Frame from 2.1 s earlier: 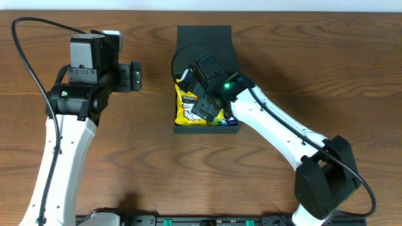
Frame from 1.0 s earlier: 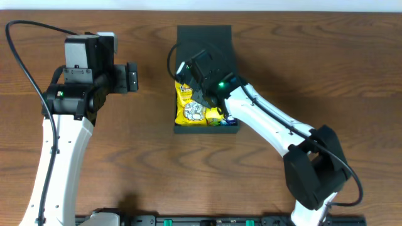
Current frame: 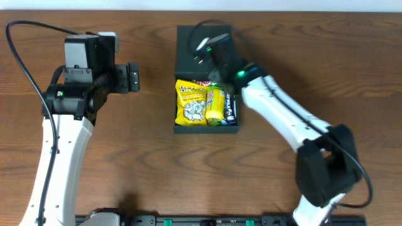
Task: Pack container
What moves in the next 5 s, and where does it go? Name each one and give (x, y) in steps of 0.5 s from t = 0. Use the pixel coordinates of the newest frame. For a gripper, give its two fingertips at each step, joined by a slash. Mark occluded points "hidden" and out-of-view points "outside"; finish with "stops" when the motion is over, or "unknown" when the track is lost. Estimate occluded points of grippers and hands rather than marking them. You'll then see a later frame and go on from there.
dark green box with hinged lid: (206, 80) (206, 80) (206, 80) (206, 80) (205, 77) (202, 82) (200, 88) (198, 94) stops
left gripper: (134, 70)/(82, 70) (151, 65)/(131, 66) (167, 63)/(166, 65) (174, 61)/(173, 64) (173, 54)/(172, 57) (167, 50)/(166, 53) (161, 46)/(160, 48) (155, 42)/(154, 44) (158, 64)/(157, 67) (163, 93)/(162, 96) (162, 99)/(162, 102)
right gripper: (210, 77)/(213, 73) (230, 73)/(231, 71) (239, 71)/(239, 69) (236, 71)/(236, 69) (234, 64)/(234, 61) (236, 62)/(236, 59) (239, 61)/(239, 59) (243, 61)/(243, 59) (238, 70)/(238, 68) (232, 82)/(232, 79) (239, 81)/(239, 78)

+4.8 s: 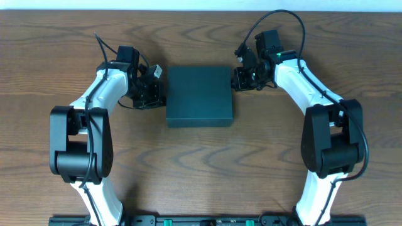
left gripper: (166, 99)/(166, 102) (156, 100)/(156, 102) (146, 106)/(146, 109) (148, 128)/(128, 127) (149, 149)/(110, 146) (150, 171)/(92, 164) (137, 146)/(88, 149) (137, 142)/(91, 147) (137, 139)/(94, 145) stops
right gripper: (231, 84)/(231, 82) (252, 75)/(252, 73) (286, 90)/(286, 87) (279, 126)/(289, 119) (272, 162)/(292, 151) (264, 198)/(296, 183) (264, 198)/(296, 183) (264, 198)/(296, 183) (264, 198)/(296, 183) (271, 185)/(306, 173) (271, 170)/(311, 164)

